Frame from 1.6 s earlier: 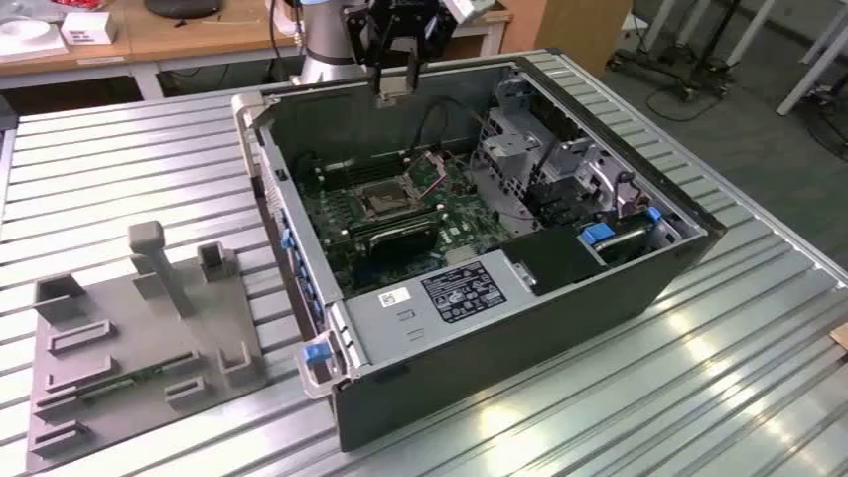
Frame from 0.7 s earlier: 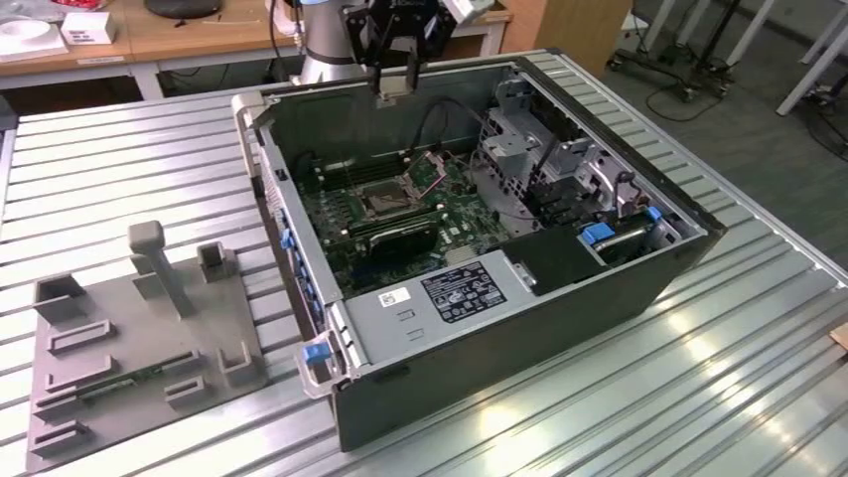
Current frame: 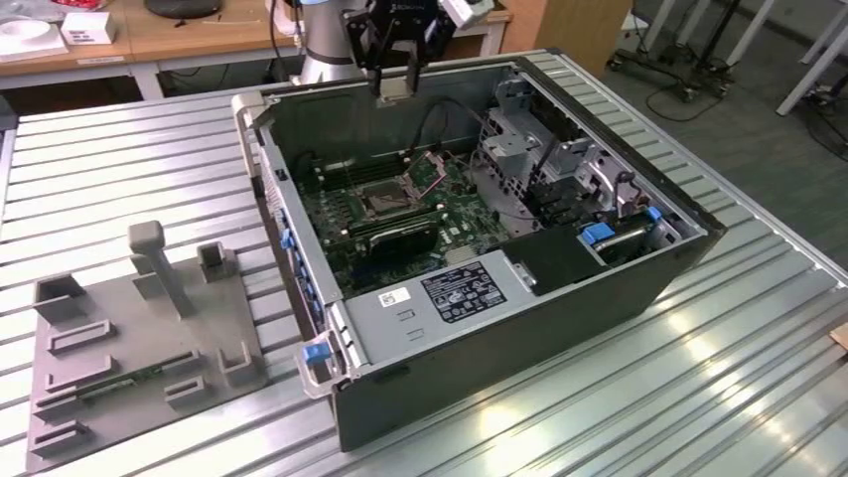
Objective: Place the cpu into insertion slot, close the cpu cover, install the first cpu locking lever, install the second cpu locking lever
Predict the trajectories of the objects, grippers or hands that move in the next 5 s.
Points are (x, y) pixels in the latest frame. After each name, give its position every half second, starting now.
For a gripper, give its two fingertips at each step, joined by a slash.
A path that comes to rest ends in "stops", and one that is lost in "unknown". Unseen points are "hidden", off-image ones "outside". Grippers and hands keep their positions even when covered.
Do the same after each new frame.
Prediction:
silver square CPU: (394, 87) (394, 90) (395, 92) (395, 95) (395, 97) (395, 98) (395, 98) (395, 101) (394, 104) (393, 109) (392, 114)
gripper: (408, 96)/(377, 101) (410, 99)/(379, 104) (410, 99)/(379, 104) (410, 100)/(379, 105) (410, 104)/(379, 110) (410, 105)/(379, 110) (410, 105)/(379, 111) (410, 106)/(379, 112) (410, 110)/(379, 115) (409, 113)/(379, 119) (408, 118)/(378, 124)

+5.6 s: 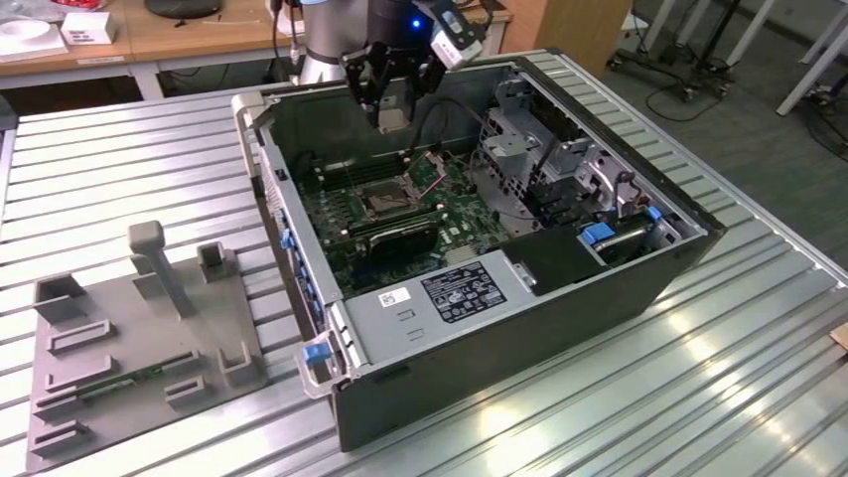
silver square CPU: (391, 119) (391, 125) (391, 128) (391, 131) (391, 133) stops

